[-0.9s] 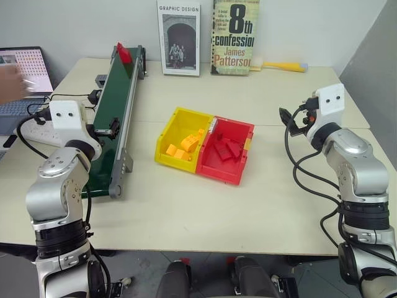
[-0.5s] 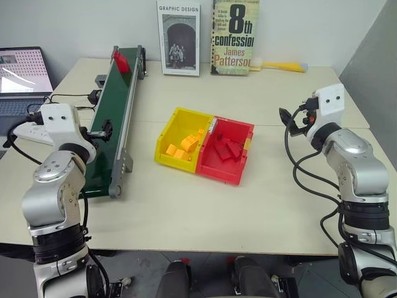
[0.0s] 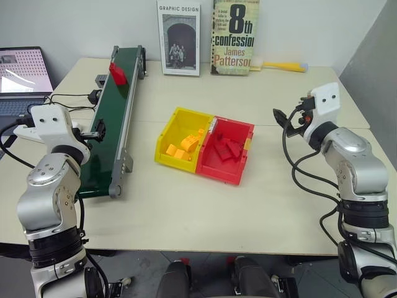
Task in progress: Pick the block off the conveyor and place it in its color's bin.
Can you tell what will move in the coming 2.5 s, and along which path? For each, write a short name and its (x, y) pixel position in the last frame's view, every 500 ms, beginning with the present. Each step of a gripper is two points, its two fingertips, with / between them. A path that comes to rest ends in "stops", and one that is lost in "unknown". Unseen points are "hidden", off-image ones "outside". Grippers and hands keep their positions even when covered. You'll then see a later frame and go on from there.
red block: (118, 74) (114, 89) (110, 105) (104, 123) (116, 133) (200, 123)
left gripper: (71, 121)/(102, 122) (72, 122)/(103, 123) (77, 124)/(108, 125) (84, 127)/(113, 128) (110, 132)/(126, 134) (206, 122)/(214, 130)
right gripper: (274, 109)/(301, 99) (243, 130)/(256, 107) (233, 150)/(238, 122) (232, 151)/(237, 122) (239, 152)/(245, 124) (263, 162)/(275, 134)

